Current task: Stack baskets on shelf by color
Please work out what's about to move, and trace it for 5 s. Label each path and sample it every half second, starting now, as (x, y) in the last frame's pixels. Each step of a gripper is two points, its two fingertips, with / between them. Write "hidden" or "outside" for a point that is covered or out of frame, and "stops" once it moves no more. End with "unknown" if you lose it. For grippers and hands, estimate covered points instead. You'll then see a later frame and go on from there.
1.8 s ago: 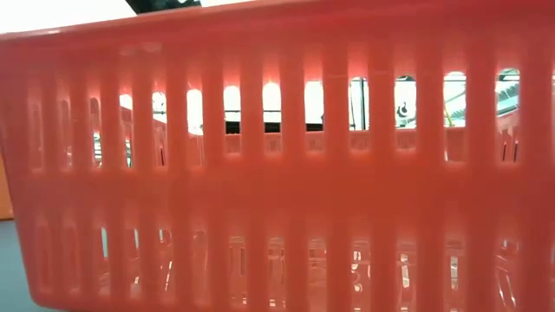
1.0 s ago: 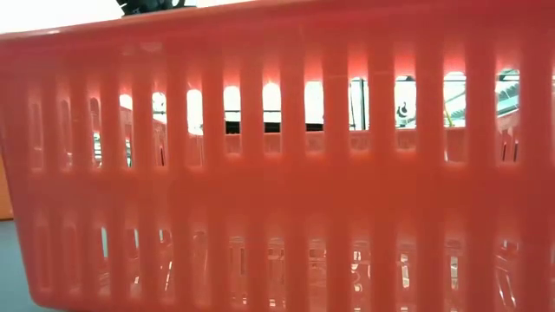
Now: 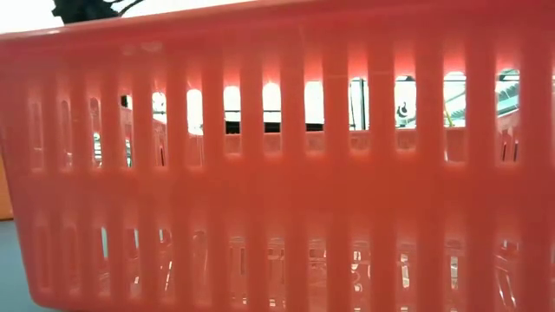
orange plastic basket: (7, 186) (7, 186) (7, 186) (7, 186) (7, 186) (7, 186) (44, 150) (106, 91) (168, 31) hidden hidden
robot's left gripper: (119, 109)/(127, 110) (30, 163)/(42, 166) (7, 164)/(18, 167) outside/(1, 123) outside outside outside (41, 61)/(42, 60) outside (194, 7)/(196, 7) (237, 18)/(239, 18)
robot's right gripper: outside outside outside outside outside outside outside outside (349, 3)/(352, 9) (314, 6)/(320, 18) (306, 31)/(315, 37)

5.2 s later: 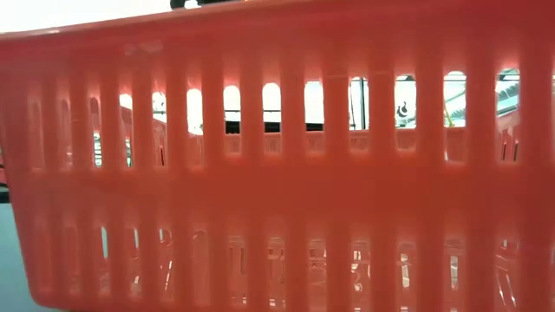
orange plastic basket: hidden hidden (285, 77) (282, 91) (286, 105) (272, 120) hidden hidden hidden hidden hidden
robot's left gripper: (246, 20)/(247, 20) (249, 20)/(251, 20) (243, 52)/(252, 54) (230, 49)/(251, 55) (205, 55)/(227, 63) (193, 61)/(215, 69) (192, 61)/(214, 70) (192, 62)/(213, 72) (206, 85)/(224, 90) (212, 136)/(228, 134) (215, 154)/(224, 152)
robot's right gripper: (309, 40)/(318, 44) (320, 50)/(320, 50) (309, 69)/(310, 70) (307, 87)/(307, 87) (314, 112)/(314, 112) (307, 132)/(307, 133) (301, 121)/(307, 126) (304, 101)/(311, 104) (295, 118)/(301, 122) (297, 120)/(303, 123) (290, 116)/(295, 119)

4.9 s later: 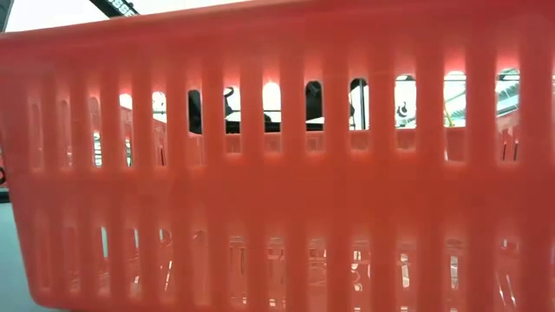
robot's left gripper: (214, 154)/(225, 152) (223, 158)/(229, 157) (228, 161)/(233, 160) (215, 161)/(221, 162) (224, 155)/(230, 156) (223, 157)/(229, 158) (228, 156)/(233, 157) (230, 152)/(235, 154) (197, 142)/(202, 143) (213, 149)/(216, 149) (223, 140)/(227, 140)
robot's right gripper: (290, 117)/(295, 120) (288, 112)/(293, 115) (286, 108)/(291, 111) (325, 134)/(332, 132) (317, 142)/(319, 143) (312, 149)/(312, 149) (311, 146)/(311, 146) (313, 147)/(313, 147) (317, 157)/(317, 157) (347, 108)/(347, 108) (356, 95)/(356, 95)

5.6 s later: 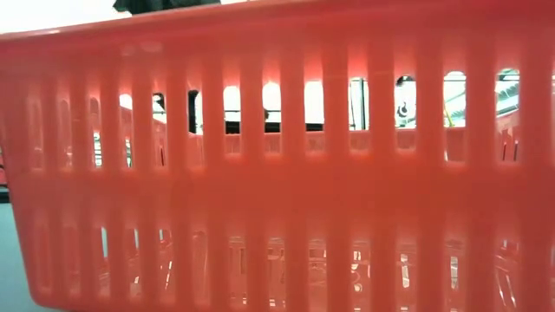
red plastic basket: (290, 158) (290, 158) (290, 158) (290, 158) (290, 158) (290, 158) (293, 153) (318, 143) (358, 132) (434, 43) (341, 40)
robot's left gripper: (192, 134)/(196, 135) (130, 90)/(124, 81) outside outside (158, 19)/outside (170, 62)/(157, 45) (175, 94)/(162, 79) (151, 72)/(132, 50) (130, 74)/(105, 53) (123, 97)/(102, 85) (156, 74)/(151, 71)
robot's right gripper: (346, 66)/(346, 66) outside outside outside outside/(326, 6) outside (502, 67)/(507, 80) (513, 17)/(523, 46) (455, 137)/(505, 189) (442, 108)/(444, 110) outside

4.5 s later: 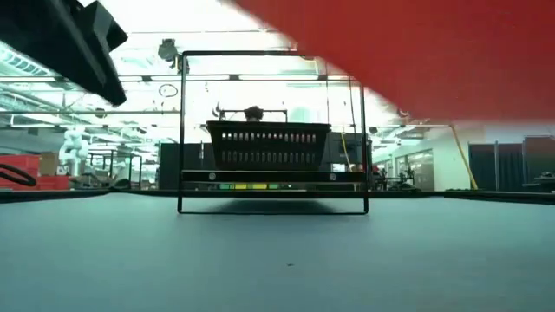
red plastic basket: (434, 43) (341, 40) (284, 64) (284, 97) (275, 113) (274, 118) (275, 120) (276, 121) (276, 122) (273, 118) (277, 122)
robot's left gripper: (123, 97)/(102, 85) (156, 74)/(151, 71) (182, 84)/(183, 86) (182, 86)/(185, 87) (176, 80)/(178, 80) (164, 82)/(166, 82) stops
robot's right gripper: (442, 108)/(444, 110) outside (305, 76)/(305, 76) (311, 113)/(313, 115) (305, 104)/(311, 110) (306, 105)/(316, 113) (306, 98)/(317, 103) (292, 102)/(296, 103) (295, 111)/(297, 112) stops

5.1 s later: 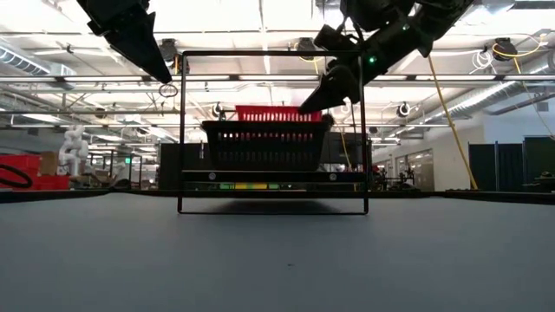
red plastic basket: (278, 123) (273, 140) (273, 140) (273, 140) (273, 140) (273, 140) (276, 140) (279, 140) stops
black plastic basket: (265, 145) (265, 145) (265, 145) (265, 145) (265, 145) (265, 145) (270, 144) (275, 144) (280, 144) stops
black metal shelf: (273, 134) (273, 134) (273, 134) (273, 134) (273, 134) (273, 134) (280, 134) (286, 134) (292, 133) stops
robot's left gripper: (168, 82)/(170, 82) (170, 91)/(173, 95) (139, 117)/(141, 120) (43, 121)/(44, 117) outside outside (8, 149)/(18, 143) (197, 108)/(198, 101) (157, 121)/(154, 114) (169, 55)/(163, 40) outside
robot's right gripper: (298, 111)/(298, 111) (298, 106)/(300, 105) (354, 47)/(355, 55) outside outside outside outside outside outside outside outside

